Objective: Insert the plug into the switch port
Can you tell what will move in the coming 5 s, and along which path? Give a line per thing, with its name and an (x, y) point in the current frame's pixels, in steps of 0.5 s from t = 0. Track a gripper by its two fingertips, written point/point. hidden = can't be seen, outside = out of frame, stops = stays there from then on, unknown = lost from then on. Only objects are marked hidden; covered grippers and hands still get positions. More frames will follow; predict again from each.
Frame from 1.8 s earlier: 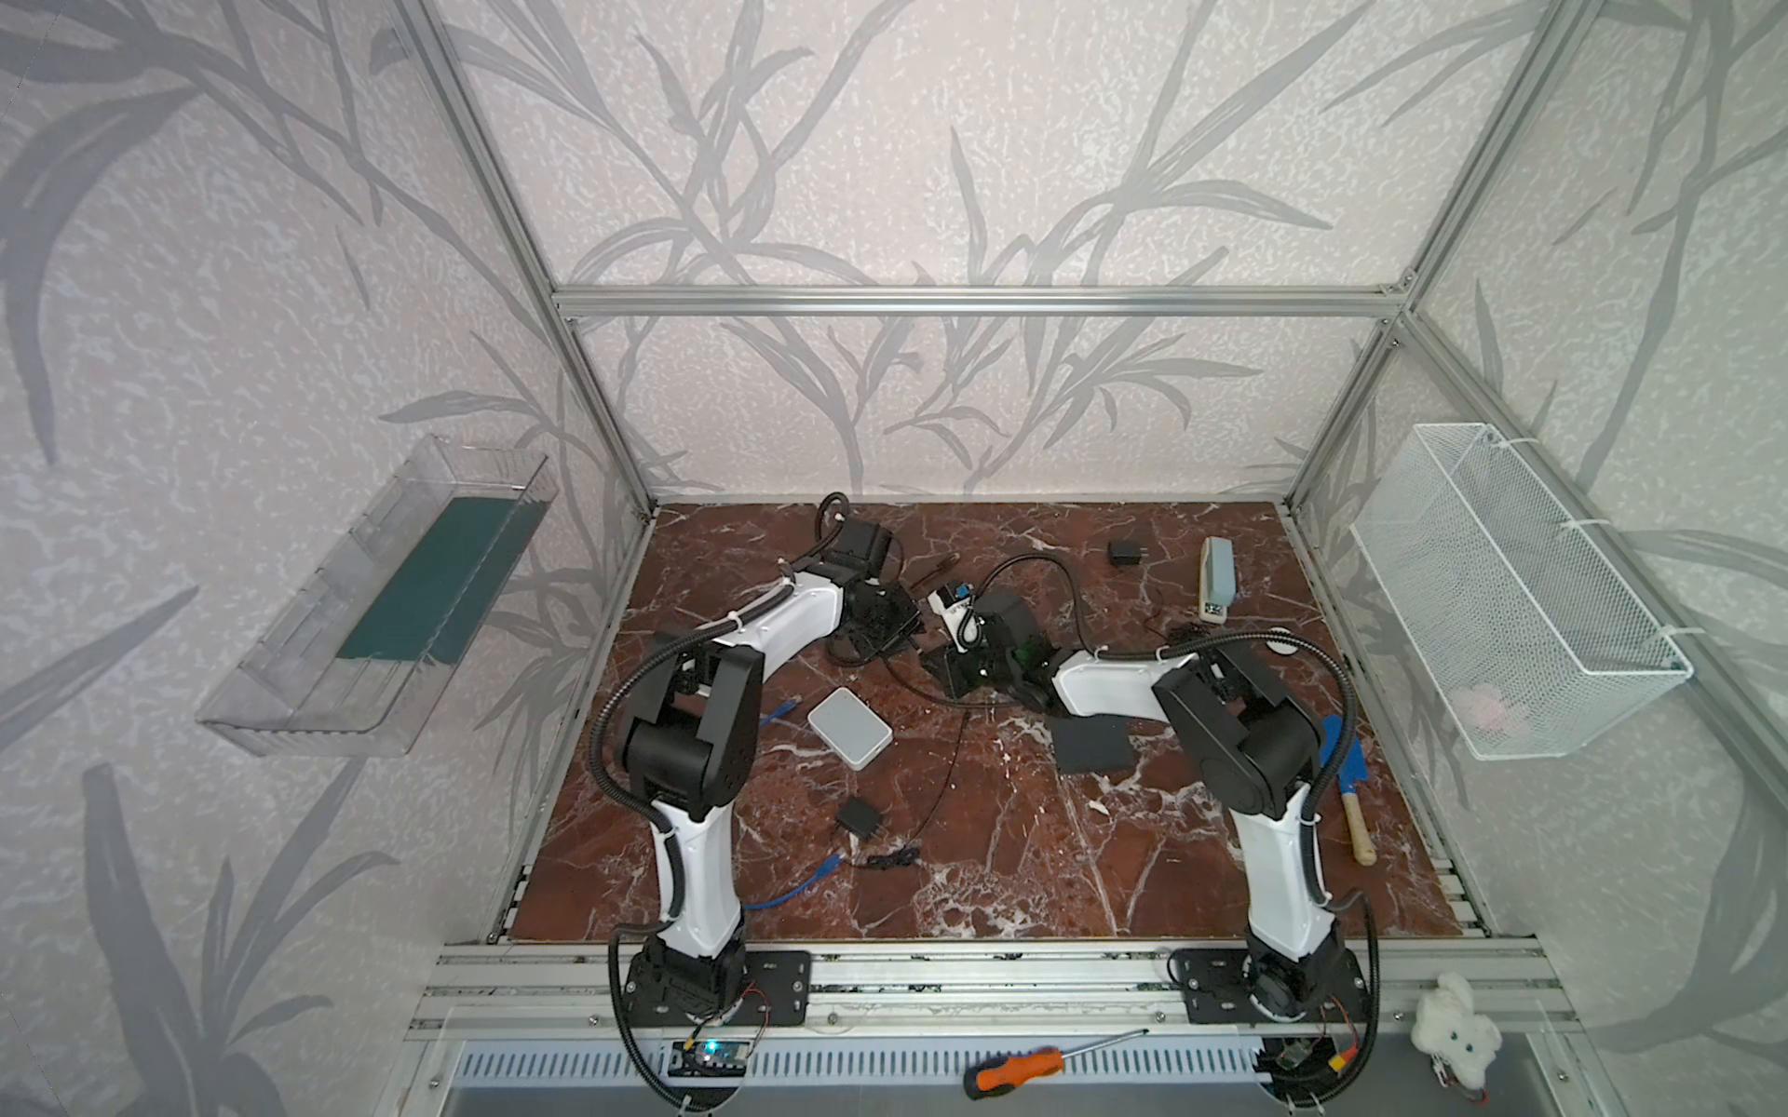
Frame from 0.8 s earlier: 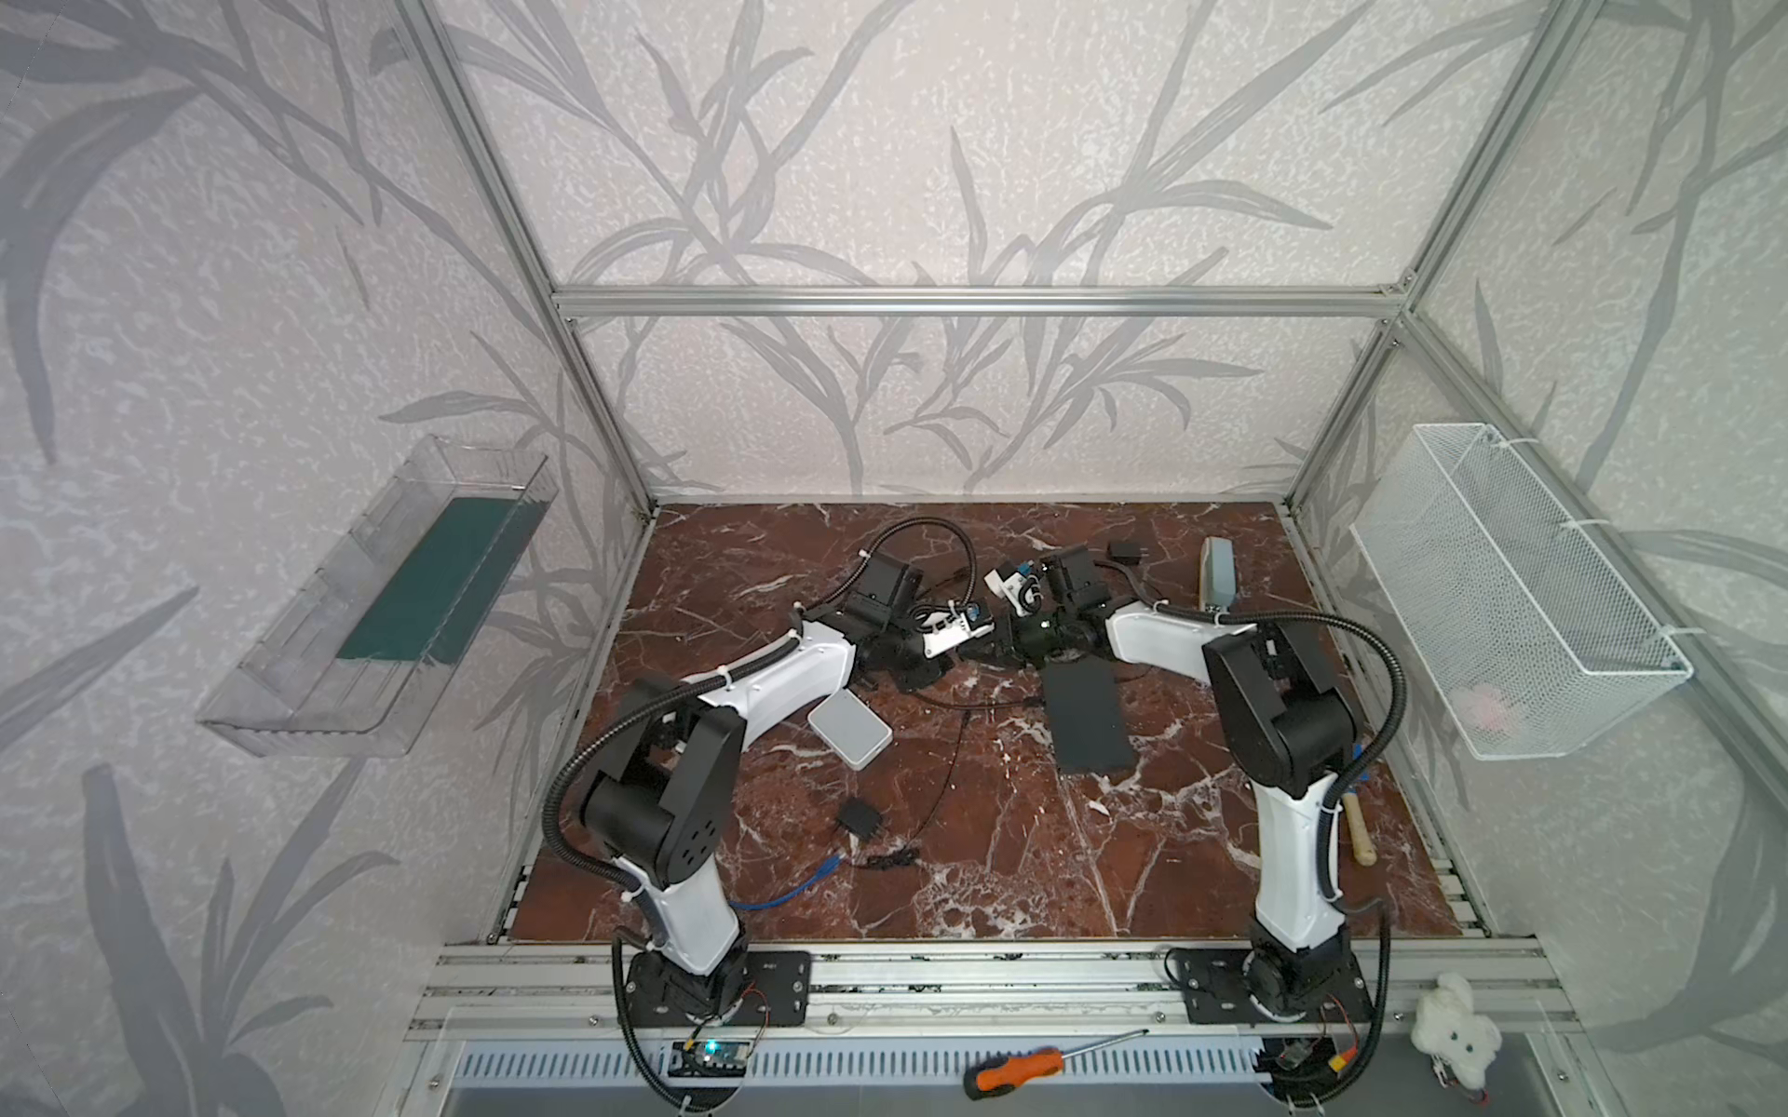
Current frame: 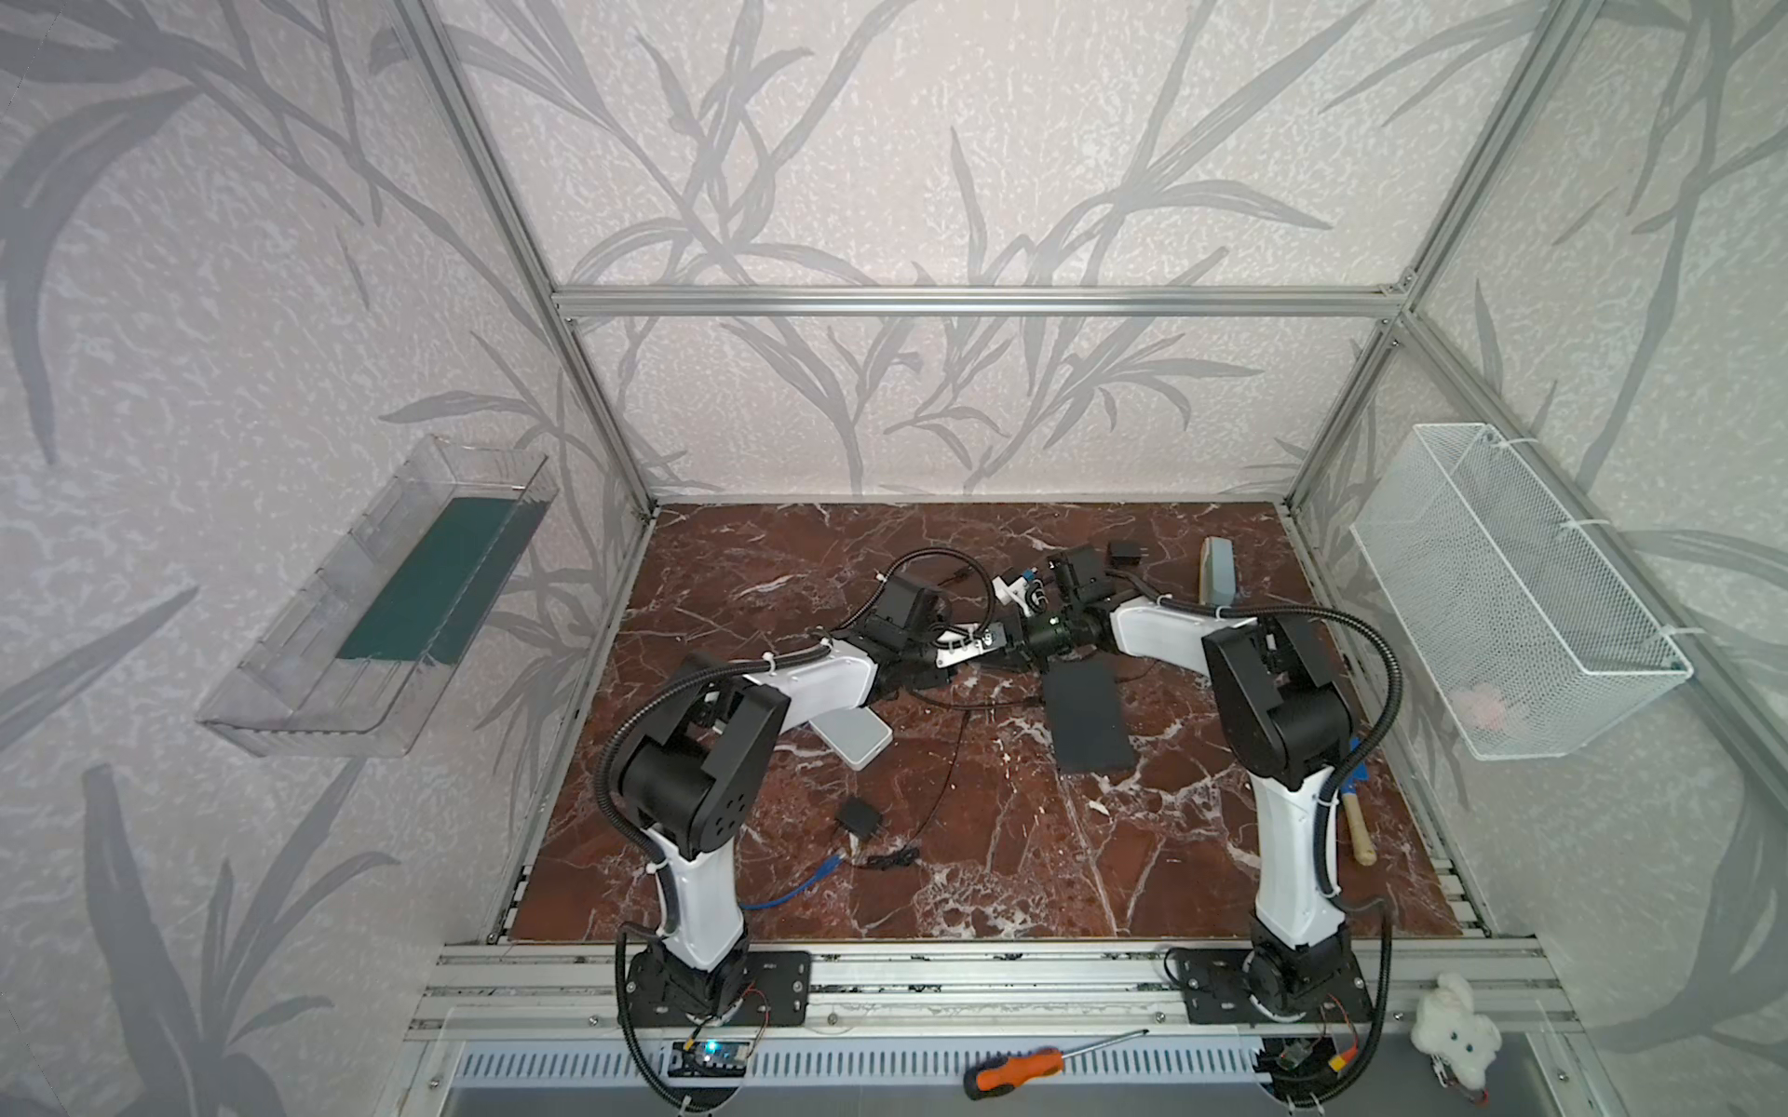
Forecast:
left gripper: (953, 673)/(944, 681) (953, 673)/(944, 681) (958, 674)/(949, 682) (977, 676)/(968, 684) (981, 676)/(972, 684) (980, 676)/(972, 684) (978, 676)/(970, 684) (983, 679)/(974, 687) (988, 681)/(980, 689) stops
right gripper: (983, 653)/(992, 665) (983, 653)/(992, 665) (992, 652)/(1001, 663) (1015, 648)/(1024, 659) (1030, 643)/(1038, 657) (1014, 656)/(1022, 667) (1009, 656)/(1017, 667) (1017, 656)/(1025, 667) stops

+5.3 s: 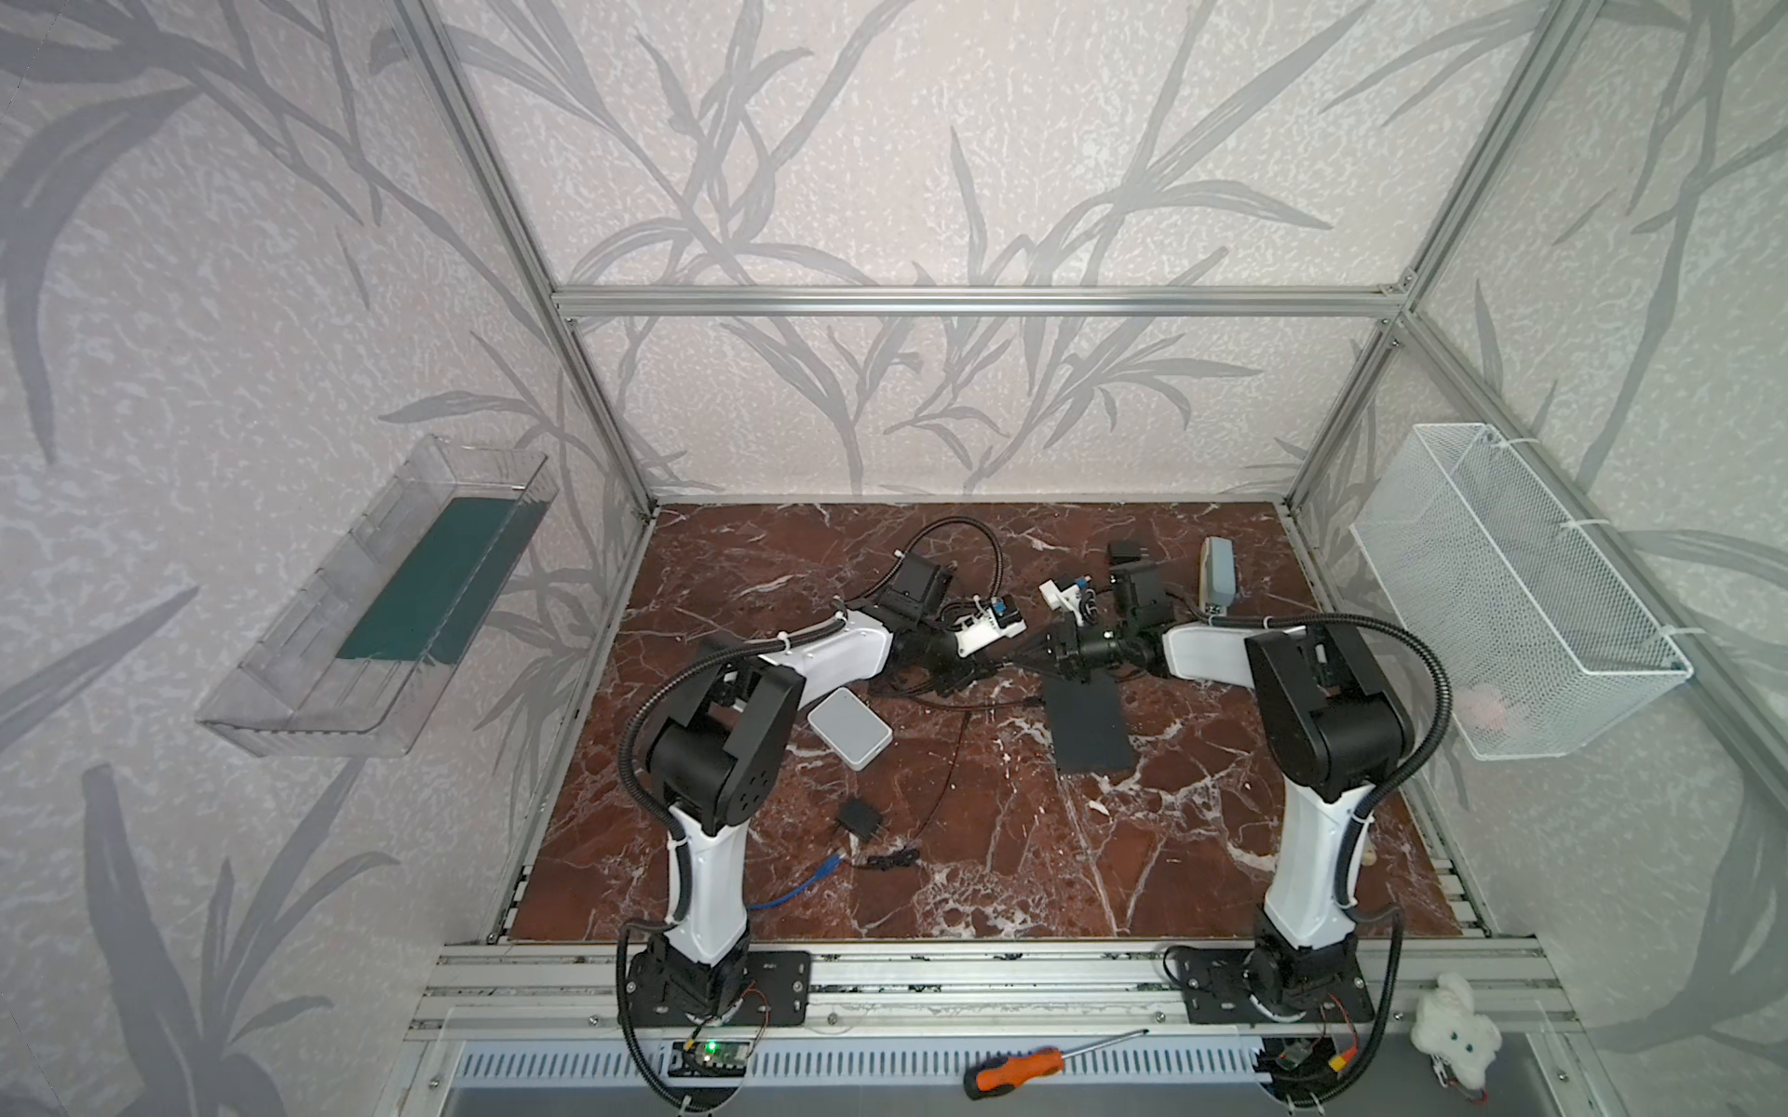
coiled black ethernet cable: (942, 659) (942, 659) (940, 662) (930, 681) (932, 704) (938, 713) (945, 719) (946, 724) stops
left gripper: (997, 667)/(989, 676) (1000, 667)/(992, 676) (1001, 675)/(992, 683) (1006, 709)/(997, 718) (1022, 728)/(1013, 736) (1033, 733)/(1024, 741) stops
right gripper: (1025, 656)/(1034, 667) (1023, 656)/(1031, 667) (1029, 654)/(1039, 669) (1078, 637)/(1095, 656) (1102, 671)/(1118, 693) (1108, 687)/(1123, 710) stops

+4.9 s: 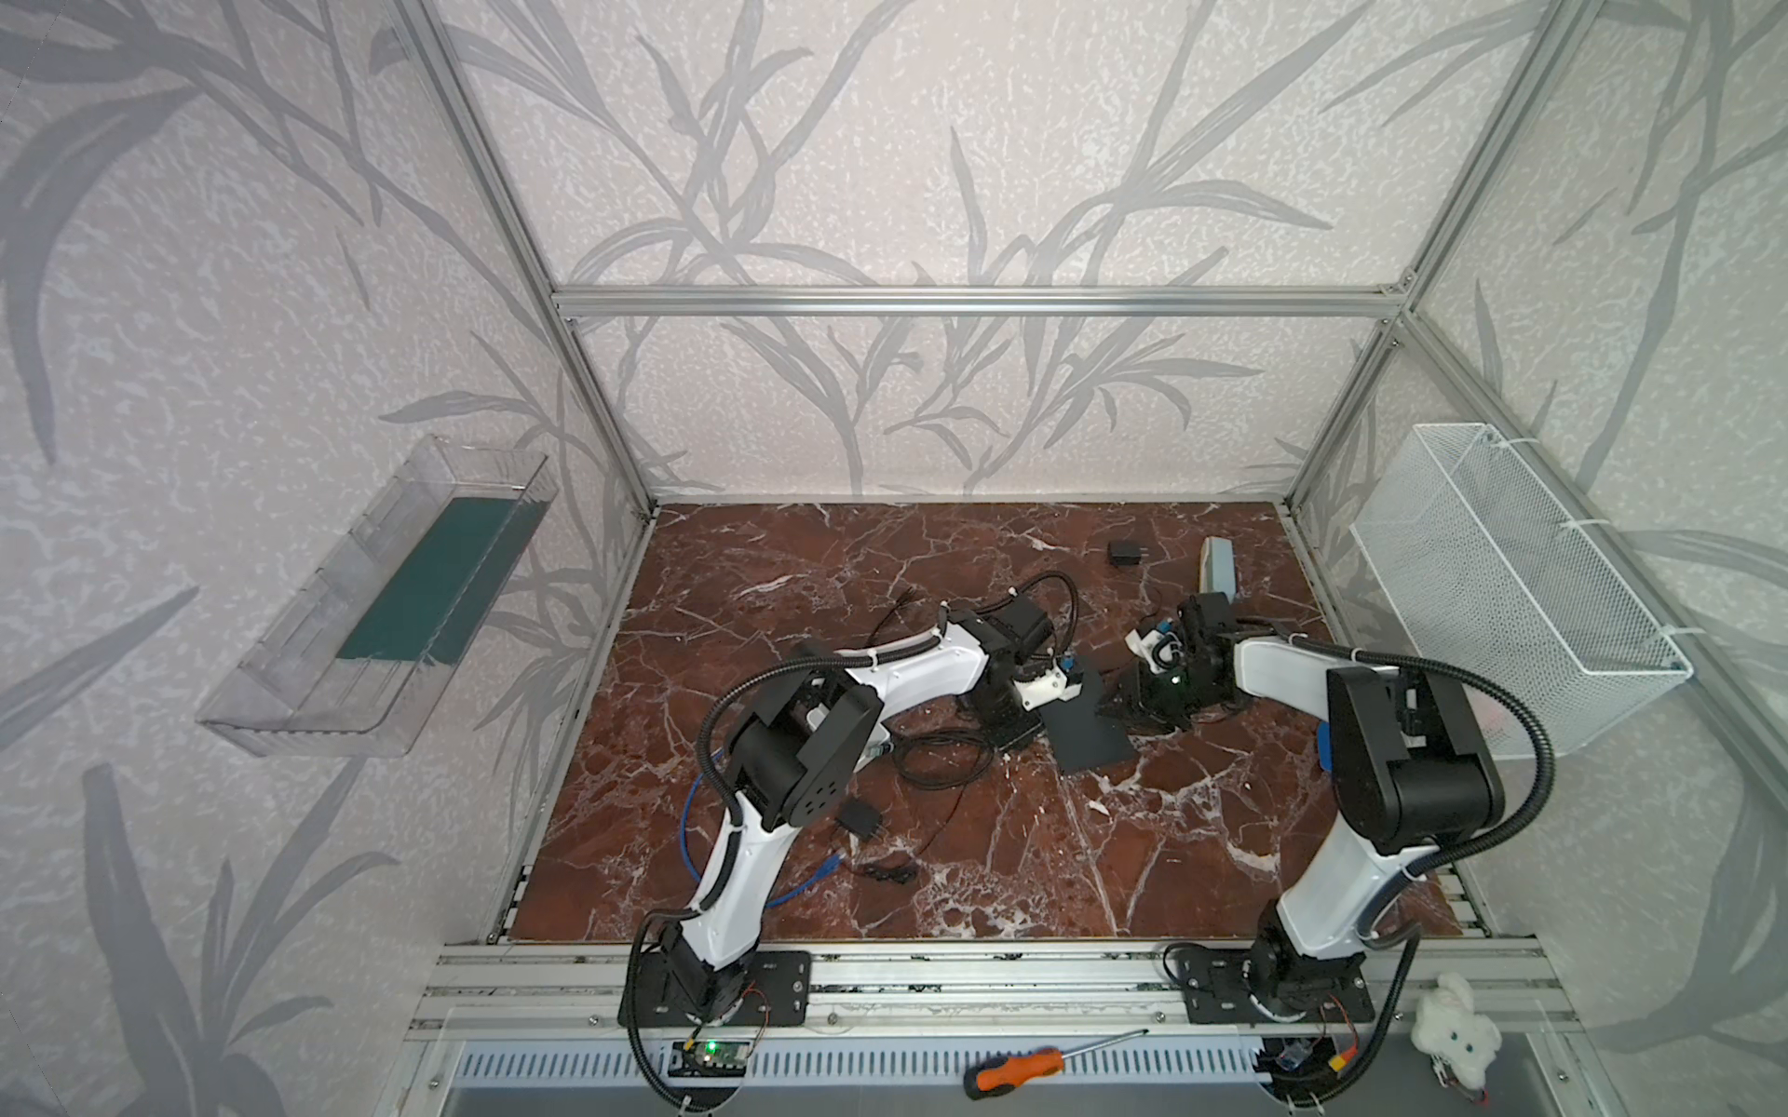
black network switch: (1084, 718) (1084, 718) (1083, 717) (1080, 715) (1078, 713) (1075, 713) (1070, 714) (1069, 712) (1067, 709) (1069, 692) (1073, 676)
coiled black ethernet cable: (942, 732) (944, 737) (944, 736) (946, 739) (948, 746) (944, 744) (940, 744) (947, 751) (946, 747) (944, 708) (944, 642)
left gripper: (1037, 734)/(1028, 743) (1037, 734)/(1028, 743) (1037, 733)/(1028, 741) (1035, 729)/(1027, 737) (1032, 729)/(1024, 737) (1027, 730)/(1019, 738) (1023, 732)/(1015, 740) (1025, 731)/(1017, 739) (1024, 723)/(1015, 731) (1019, 691)/(1008, 701) (1017, 639)/(1000, 651)

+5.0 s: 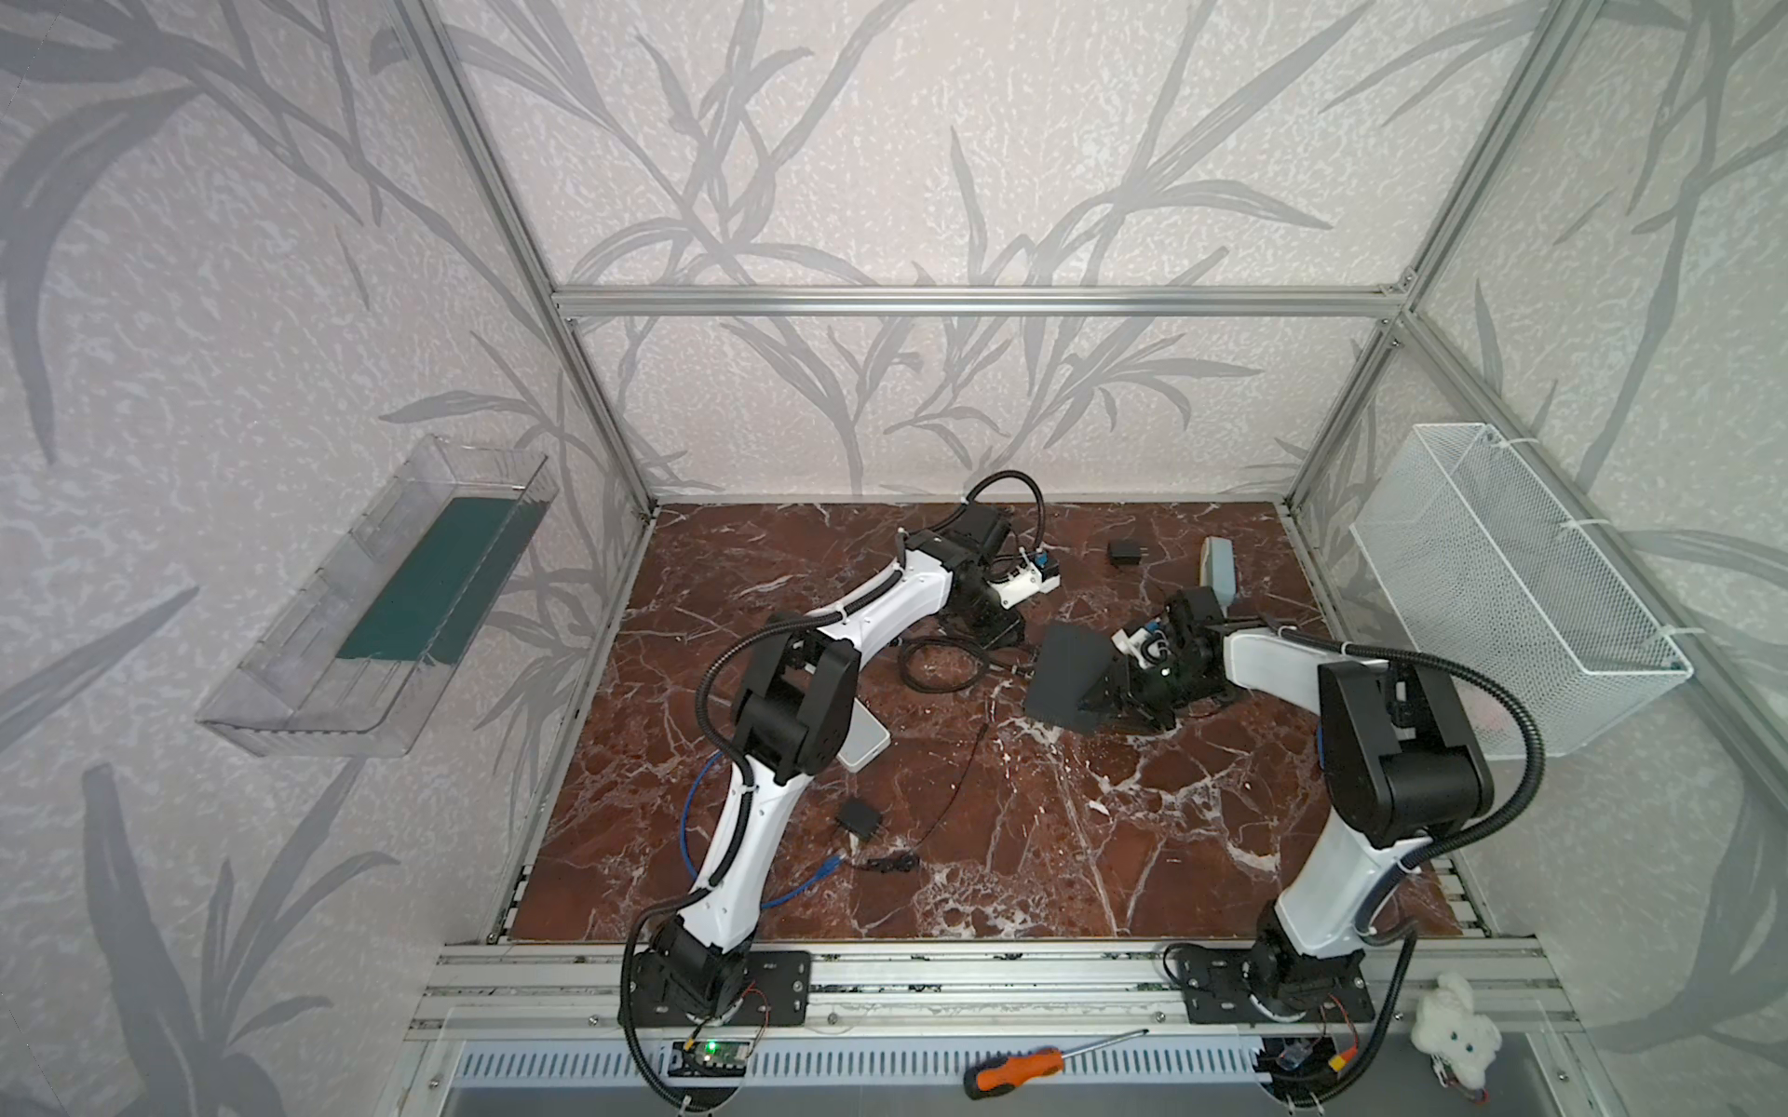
left gripper: (1017, 639)/(1000, 651) (959, 607)/(937, 616) (879, 651)/(841, 658) (847, 686)/(799, 696) (841, 665)/(785, 673) (835, 670)/(779, 679) (832, 670)/(777, 679) (835, 670)/(779, 679) (852, 667)/(791, 676) (849, 681)/(788, 693) (852, 689)/(791, 700)
right gripper: (1101, 690)/(1117, 718) (1080, 676)/(1092, 701) (1061, 683)/(1072, 705) (996, 717)/(1008, 730) (983, 748)/(1000, 757) (964, 737)/(983, 746) (958, 737)/(978, 746) (958, 743)/(969, 748) (967, 701)/(975, 709) (933, 754)/(942, 762) (912, 754)/(920, 762)

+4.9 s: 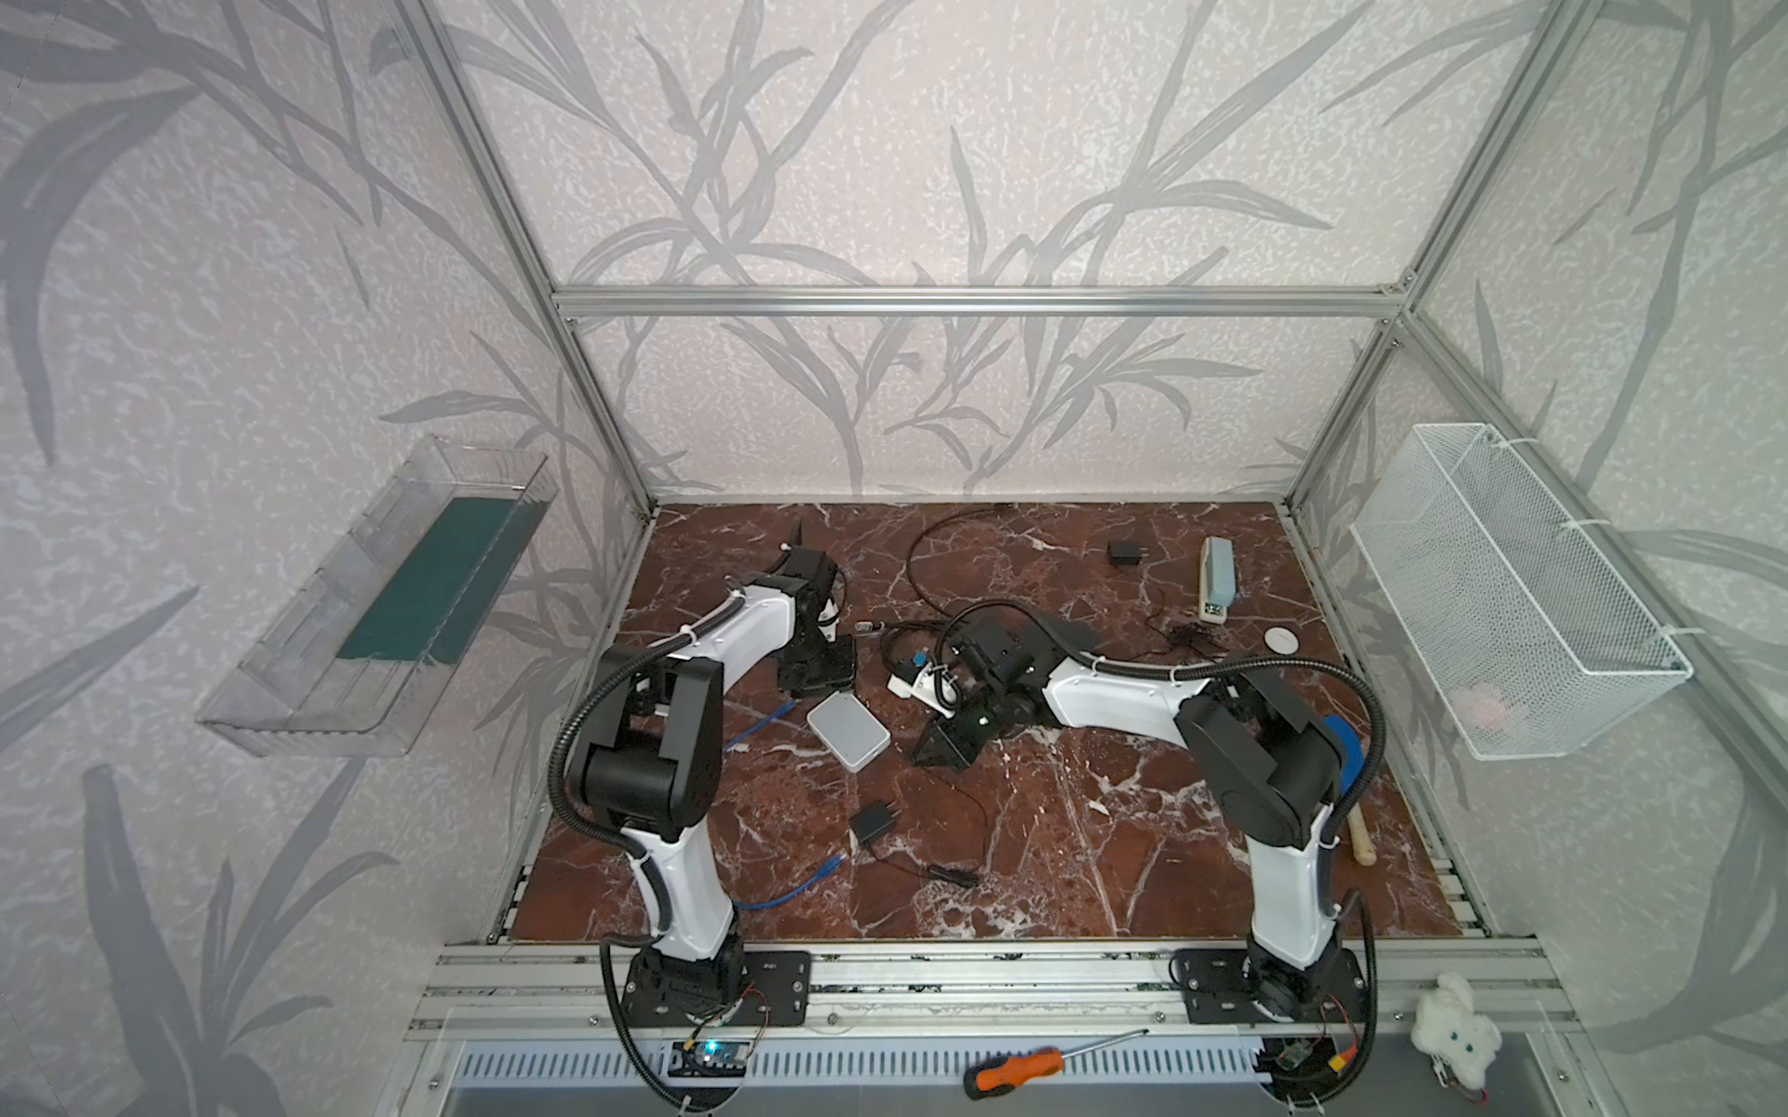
right gripper: (913, 751)/(922, 760) (905, 765)/(913, 774) (905, 765)/(913, 774) (911, 779)/(919, 787) (915, 774)/(924, 783) (919, 757)/(927, 766) (915, 747)/(923, 756) (909, 743)/(917, 752) (908, 743)/(916, 751) (899, 737)/(907, 745) (860, 711)/(868, 719)

